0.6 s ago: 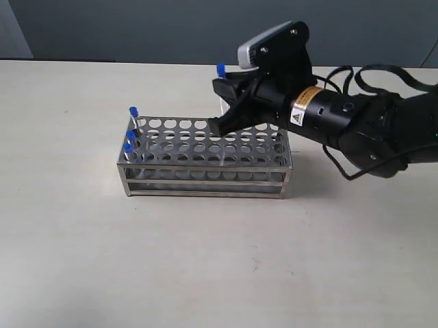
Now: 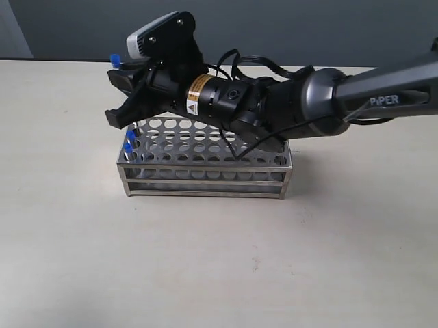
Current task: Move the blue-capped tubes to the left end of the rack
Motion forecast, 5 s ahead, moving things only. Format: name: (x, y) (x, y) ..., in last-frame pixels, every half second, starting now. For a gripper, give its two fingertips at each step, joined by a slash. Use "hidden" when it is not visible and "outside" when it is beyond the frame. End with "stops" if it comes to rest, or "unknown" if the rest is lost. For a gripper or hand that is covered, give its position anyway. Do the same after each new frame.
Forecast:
blue-capped test tube: (127, 102) (130, 115) (133, 125) (135, 130) (136, 134) (136, 136) (136, 141) (139, 146) stops
robot's right gripper: (113, 76)/(121, 71) (116, 90)/(124, 85) (123, 105)/(131, 100) (128, 117)/(136, 113) (124, 122)/(132, 117) (120, 125)/(128, 120) (124, 137)/(131, 131) (125, 139)/(133, 133) (118, 152)/(139, 137) (132, 93)/(146, 82) (250, 49)/(251, 49)

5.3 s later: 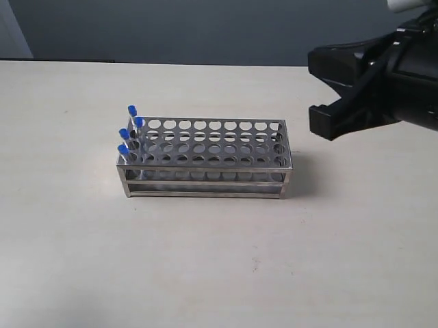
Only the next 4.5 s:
robot's right gripper: (312, 56)/(312, 56) (347, 66)/(348, 66) outside outside outside stops

